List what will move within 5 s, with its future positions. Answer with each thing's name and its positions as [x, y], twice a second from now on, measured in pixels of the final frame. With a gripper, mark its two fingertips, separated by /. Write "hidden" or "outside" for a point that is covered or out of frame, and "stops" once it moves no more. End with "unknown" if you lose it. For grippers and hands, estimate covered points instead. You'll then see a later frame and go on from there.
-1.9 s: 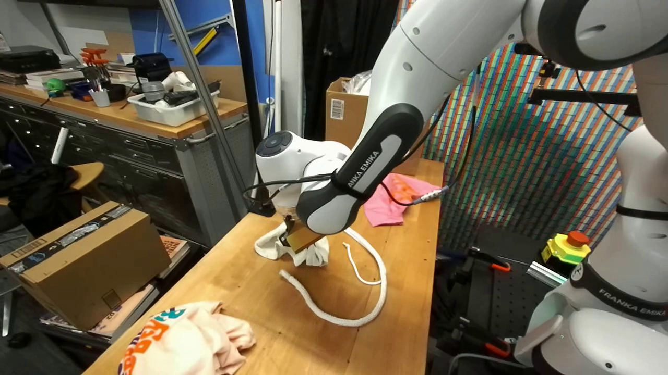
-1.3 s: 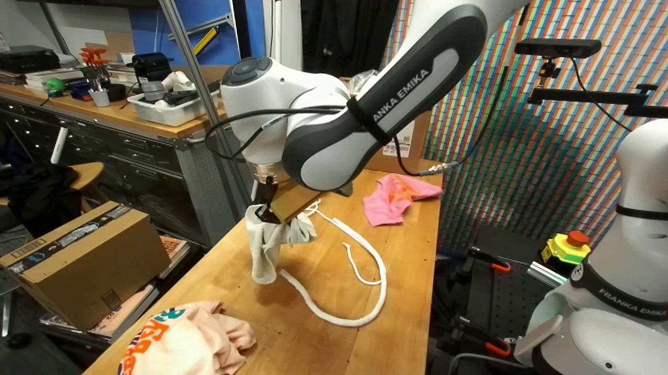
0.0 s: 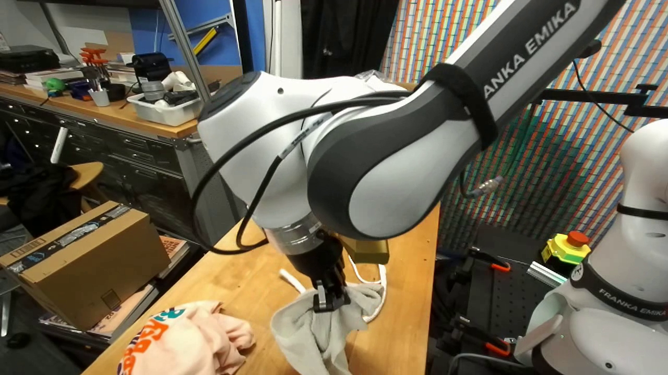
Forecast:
light grey cloth: [322, 328] [359, 355] [388, 367] [374, 369] [360, 372] [355, 372] stops
gripper: [343, 293]/[343, 298] [375, 338]/[376, 344] [385, 368]/[387, 374] outside [361, 354]/outside [334, 312]/[327, 354] [319, 295]/[304, 332] [327, 291]/[309, 325] [332, 292]/[313, 325] [334, 294]/[314, 327] [332, 305]/[320, 324]

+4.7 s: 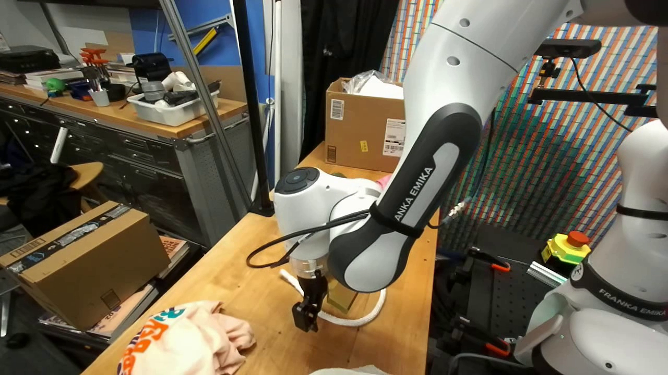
thick white rope: [343, 285] [343, 285] [343, 285] [342, 285] [338, 282] [329, 280] [310, 278] [299, 273] stops
gripper: [334, 296]/[315, 327] [330, 308]/[322, 321] [327, 314]/[326, 317] [327, 314]/[326, 316] [321, 312]/[320, 314] [300, 302]/[298, 304] [270, 305]/[268, 307] [258, 277]/[255, 279] [270, 260]/[268, 261] [269, 246]/[266, 248] [298, 228]/[280, 237]

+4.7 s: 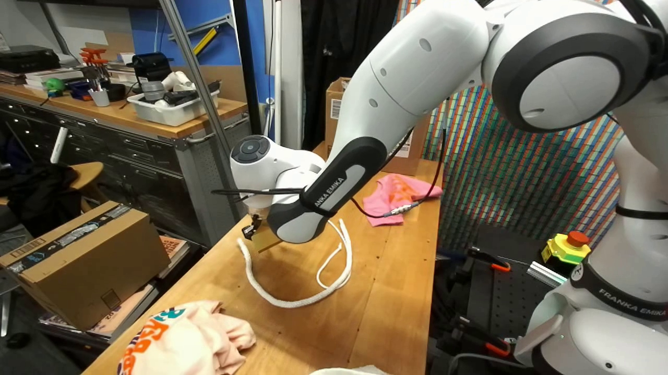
gripper: [279, 236]/[268, 241] [316, 224]/[291, 236] [339, 224]/[312, 235] [358, 223]/[330, 230] [371, 231]/[343, 236] [372, 240]/[343, 243] [374, 241]/[345, 242] [374, 237]/[346, 237] [369, 227]/[340, 226] stops

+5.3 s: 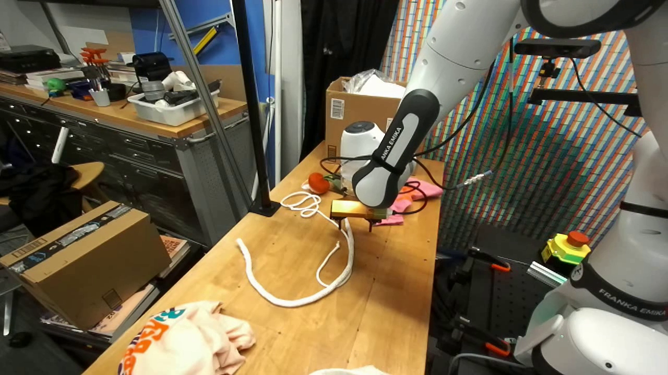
thick white rope: [300, 271] [300, 270] [300, 269] [300, 269] [302, 269] [304, 271] [308, 276] [312, 286] stops
thin white rope: [317, 229] [318, 229] [319, 228] [320, 227] [322, 228] [324, 230] [329, 236] [334, 247] stops
gripper: [369, 229]/[342, 228] [371, 228]/[344, 227] [373, 227]/[346, 225] [375, 227]/[348, 224] [378, 231]/[352, 227] [384, 236]/[356, 233] [394, 243]/[366, 241] [400, 254]/[369, 254] [406, 261]/[374, 265] [400, 254]/[368, 260] [380, 244]/[349, 251]

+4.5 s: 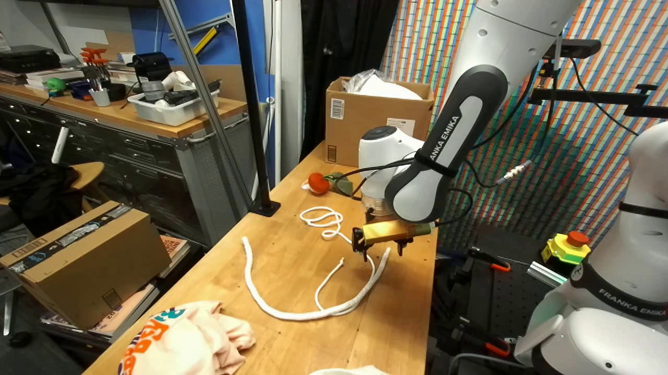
thin white rope: [335, 251] [335, 251] [335, 251] [335, 251] [335, 251] [335, 251] [335, 251] [334, 250] [333, 250] [329, 247] [325, 236]
gripper: [399, 253]/[367, 259] [379, 244]/[349, 251] [373, 246]/[345, 255] [376, 245]/[349, 253] [377, 246]/[351, 254] [377, 247]/[352, 255] [367, 250]/[356, 254] [362, 252]/[359, 254] [358, 248]/[354, 249] [343, 230]/[339, 231] [335, 206]/[331, 207]

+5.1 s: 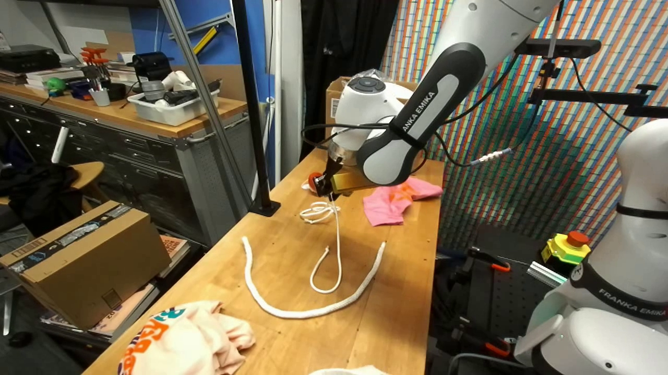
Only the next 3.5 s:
gripper: [333, 200]/[329, 201] [323, 185]/[319, 185] [316, 188]/[312, 188] [320, 194]/[317, 194] [332, 200]/[315, 202] [336, 207]/[307, 215] [364, 202]/[334, 222] [411, 174]/[396, 201]

